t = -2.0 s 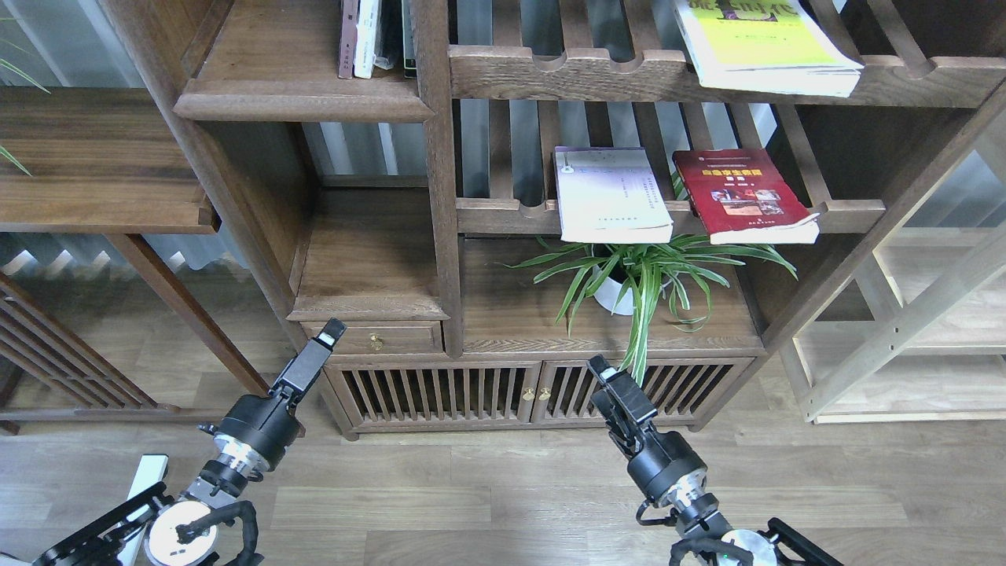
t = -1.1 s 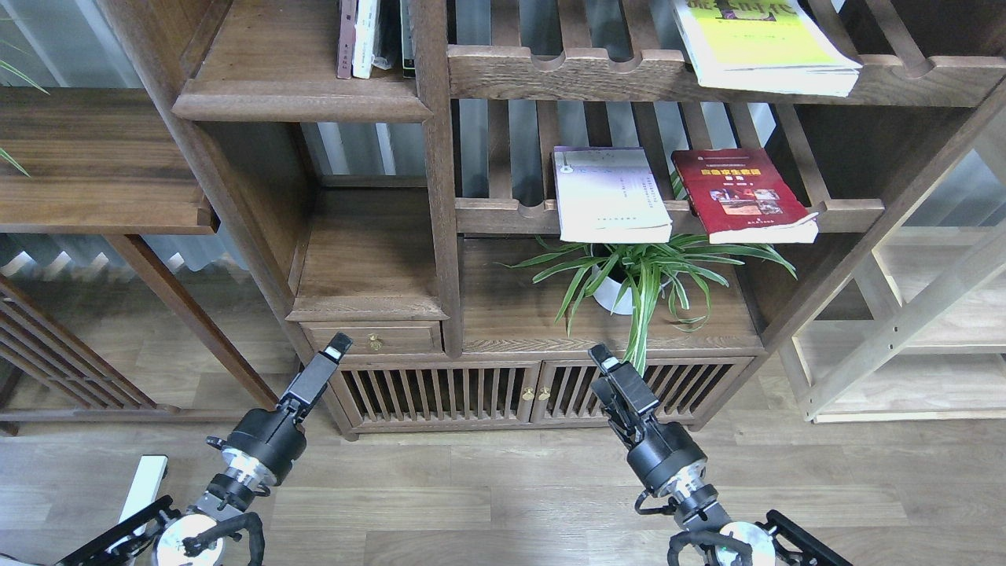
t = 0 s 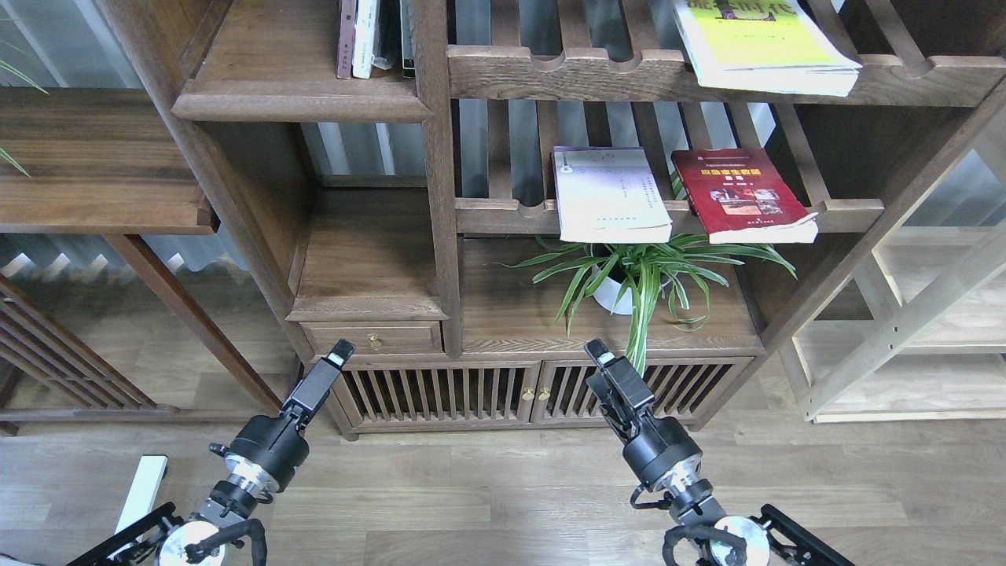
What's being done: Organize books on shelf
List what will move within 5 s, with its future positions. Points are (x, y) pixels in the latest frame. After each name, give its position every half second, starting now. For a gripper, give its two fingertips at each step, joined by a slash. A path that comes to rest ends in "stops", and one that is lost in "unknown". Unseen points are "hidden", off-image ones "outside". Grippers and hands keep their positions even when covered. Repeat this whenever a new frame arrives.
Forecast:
robot's left gripper: (320, 341)/(374, 381) (317, 340)/(372, 379) (316, 338)/(370, 378) (306, 340)/(360, 379) (299, 337)/(355, 375) (276, 326)/(333, 362) (263, 321)/(322, 356) (260, 319)/(319, 354) (255, 321)/(314, 356) stops
robot's right gripper: (621, 347)/(566, 379) (613, 352)/(558, 382) (617, 354)/(562, 382) (659, 328)/(599, 348) (695, 280)/(632, 293) (723, 245)/(659, 254) (755, 245)/(691, 250) (759, 241)/(695, 245) (774, 240)/(710, 243) (774, 234)/(712, 238) (766, 231)/(723, 233)

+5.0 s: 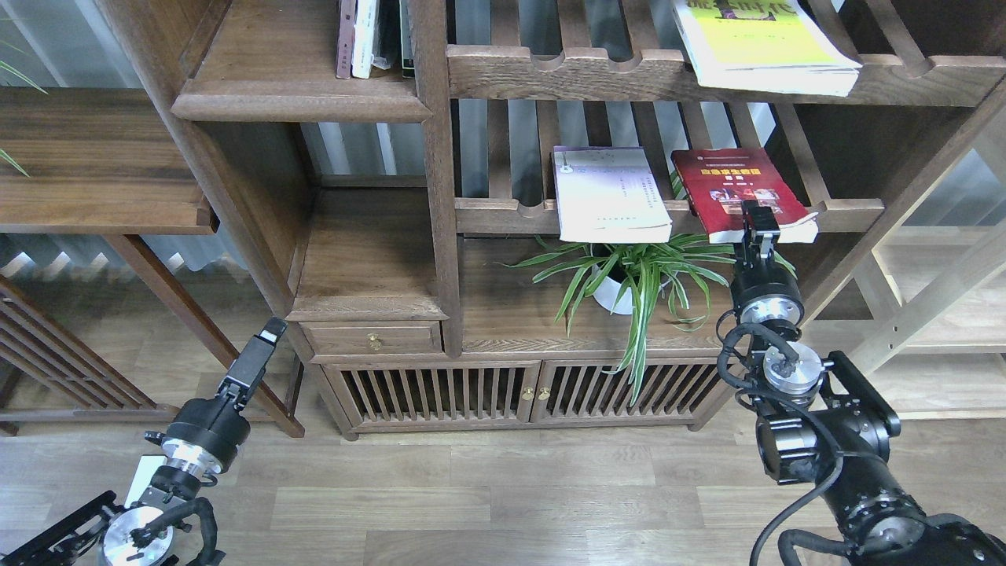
red book: (744, 195) (744, 195) (746, 195) (749, 196) (781, 206) (829, 220) (862, 251) (883, 269) (883, 332) (867, 371) (843, 414)
robot's left gripper: (250, 322)/(310, 357) (248, 322)/(309, 357) (248, 322)/(308, 356) (248, 322)/(308, 356) (247, 320)/(308, 352) (249, 322)/(308, 355) (263, 324)/(320, 358) (270, 307)/(327, 343) (284, 308)/(340, 344) (294, 311)/(349, 348) (321, 340)/(372, 379)
robot's right gripper: (766, 231)/(723, 233) (762, 231)/(733, 232) (761, 225)/(744, 226) (760, 225)/(748, 225) (792, 223)/(787, 223) (842, 264)/(837, 263) (868, 289)/(865, 289) (891, 308)/(887, 308) (897, 371)/(893, 370) (902, 407)/(898, 406) (863, 450)/(859, 450)

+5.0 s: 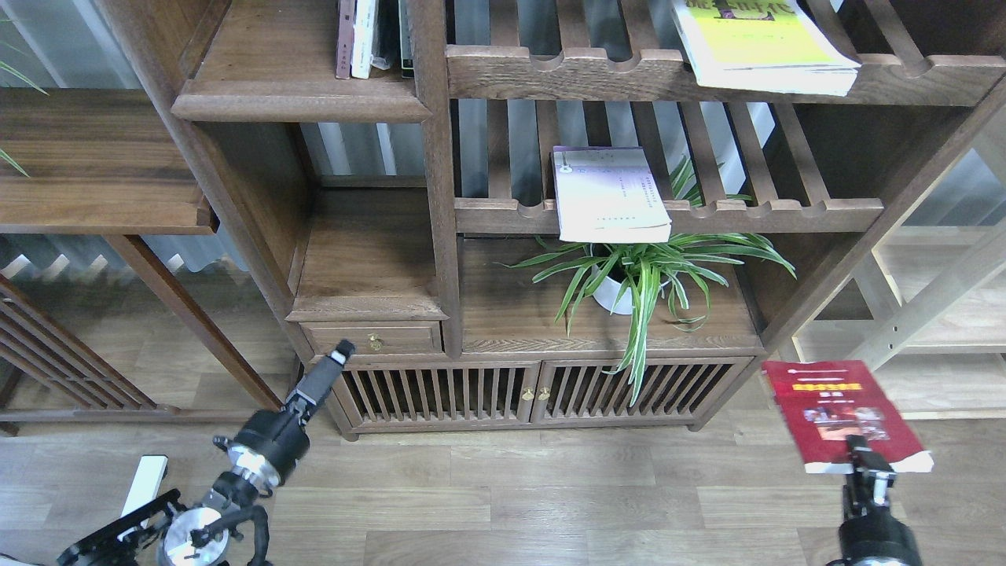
red book: (843, 415) (709, 404) (554, 426) (506, 420) (484, 423) (468, 432) (463, 418) (456, 414) stops
robot's left gripper: (321, 342)/(372, 381) (322, 420)/(370, 460) (288, 461)/(336, 503) (279, 487)/(330, 525) (294, 477)/(348, 512) (360, 426)/(411, 462) (404, 442)/(452, 482) (402, 443)/(446, 479) (406, 415)/(447, 447) (416, 408)/(450, 436) (428, 421)/(448, 438)
robot's right gripper: (860, 450)/(857, 450) (724, 432)/(720, 433) (588, 444)/(585, 446) (541, 440)/(539, 441) (519, 439)/(517, 441) (499, 447)/(497, 450) (498, 433)/(496, 435) stops

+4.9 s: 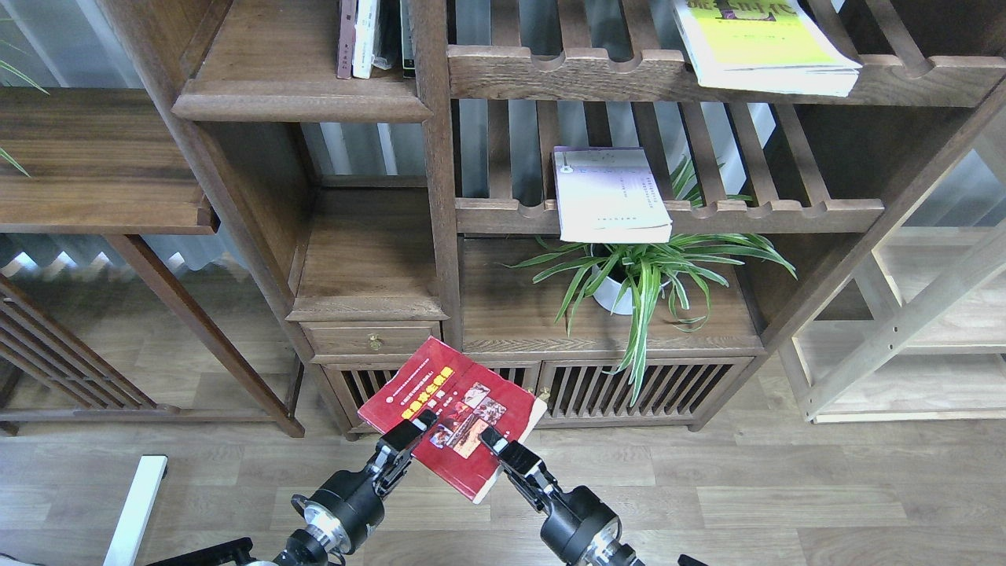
red book: (453, 417) (454, 420) (453, 422) (445, 425) (432, 431) (407, 432) (381, 433) (358, 395) (346, 406) (351, 429) (355, 382)
robot's left gripper: (427, 419)/(448, 438) (436, 430)/(444, 438) (436, 435)/(439, 438) (422, 432)/(424, 434) (414, 440)/(416, 441) (376, 430)/(377, 430) (355, 449)/(356, 450) (344, 393)/(344, 393) (341, 415)/(341, 415) (345, 438)/(345, 438) (334, 336)/(334, 336)
robot's right gripper: (490, 435)/(488, 437) (491, 437)/(489, 439) (497, 439)/(491, 445) (501, 441)/(491, 451) (520, 431)/(482, 466) (544, 424)/(502, 460) (550, 420)/(508, 455) (559, 418)/(516, 451) (598, 398)/(552, 423) (598, 400)/(552, 425) (607, 390)/(561, 413)

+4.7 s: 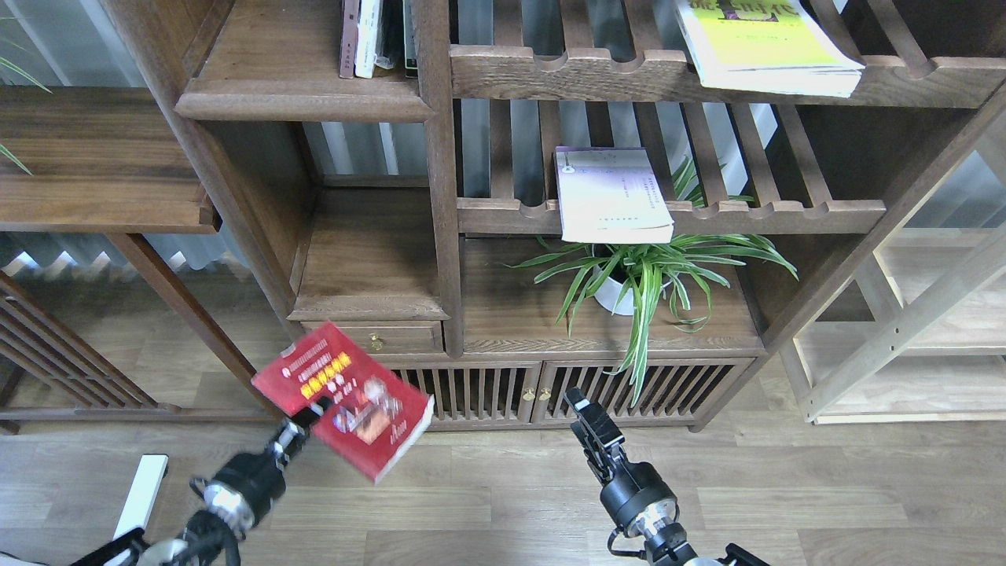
red book: (344, 401) (363, 368) (353, 341) (225, 323) (130, 264) (100, 189) (110, 91) (130, 30) (138, 0) (127, 0) (138, 0)
robot's left gripper: (334, 408)/(334, 408) (354, 319)/(354, 319) (350, 348)/(350, 348) (221, 340)/(221, 340) (124, 286)/(124, 286) (75, 202)/(75, 202) (96, 98)/(96, 98) outside outside outside outside
robot's right gripper: (598, 398)/(553, 424) (615, 388)/(569, 410) (623, 386)/(575, 408) (621, 382)/(574, 404) (615, 369)/(568, 392) (614, 366)/(567, 389) (620, 367)/(566, 393) (623, 368)/(568, 393) (619, 350)/(564, 375) (630, 295)/(571, 316) (634, 301)/(574, 320)

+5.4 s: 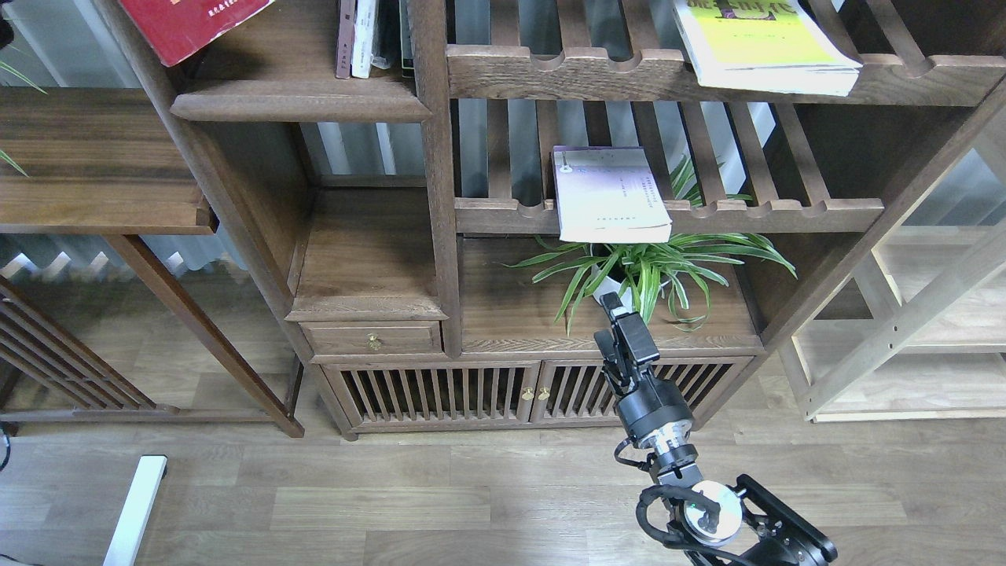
red book: (148, 0) (197, 0) (250, 0) (280, 1) (291, 6) (288, 14) (295, 15) (299, 21) stops
robot's left gripper: outside outside outside outside outside outside outside outside outside outside/(239, 56) (217, 7)/(264, 87)
robot's right gripper: (633, 308)/(573, 328) (634, 311)/(575, 330) (635, 313)/(575, 331) (636, 316)/(576, 334) (638, 320)/(578, 338) (638, 322)/(578, 340) (634, 323)/(575, 342) (632, 324)/(572, 343) (634, 332)/(575, 351) (642, 329)/(582, 347) (646, 319)/(586, 337)

